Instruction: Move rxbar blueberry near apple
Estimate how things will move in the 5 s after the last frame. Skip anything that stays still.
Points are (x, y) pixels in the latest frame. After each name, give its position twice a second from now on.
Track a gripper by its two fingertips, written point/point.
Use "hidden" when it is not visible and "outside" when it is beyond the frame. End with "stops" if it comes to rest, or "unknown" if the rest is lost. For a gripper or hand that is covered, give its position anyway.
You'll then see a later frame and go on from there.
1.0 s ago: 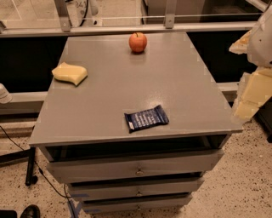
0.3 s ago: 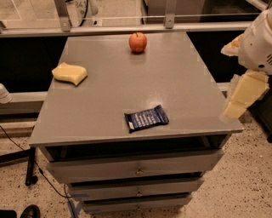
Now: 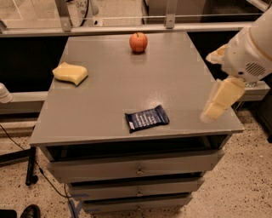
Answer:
dark blue rxbar blueberry bar: (147, 119) (147, 119) (147, 119) (147, 119) (147, 119) (147, 119) (148, 120) (154, 112) (170, 88) (172, 81) (171, 80)
white robot gripper with yellow fingers: (205, 119)/(207, 58) (180, 125)/(184, 72) (162, 132)/(166, 82) (155, 131)/(160, 86) (148, 130)/(153, 91) (146, 127)/(150, 102) (146, 126)/(150, 107) (151, 118)/(155, 99) (168, 94)/(170, 77) (169, 87)/(172, 70) (169, 86)/(172, 69)

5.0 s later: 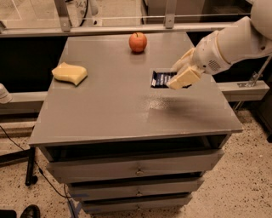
dark blue rxbar blueberry bar: (171, 80) (174, 69) (174, 58) (168, 50) (165, 46) (164, 45) (165, 49) (166, 53) stops
white robot gripper with yellow fingers: (169, 86)/(172, 69) (173, 73)/(176, 59) (172, 62)/(176, 49) (167, 54)/(172, 42) (163, 50)/(168, 39) (163, 49)/(167, 37) (160, 51)/(170, 32) (160, 55)/(175, 27) (164, 57)/(182, 24) (172, 61)/(192, 27) (182, 69)/(202, 35)

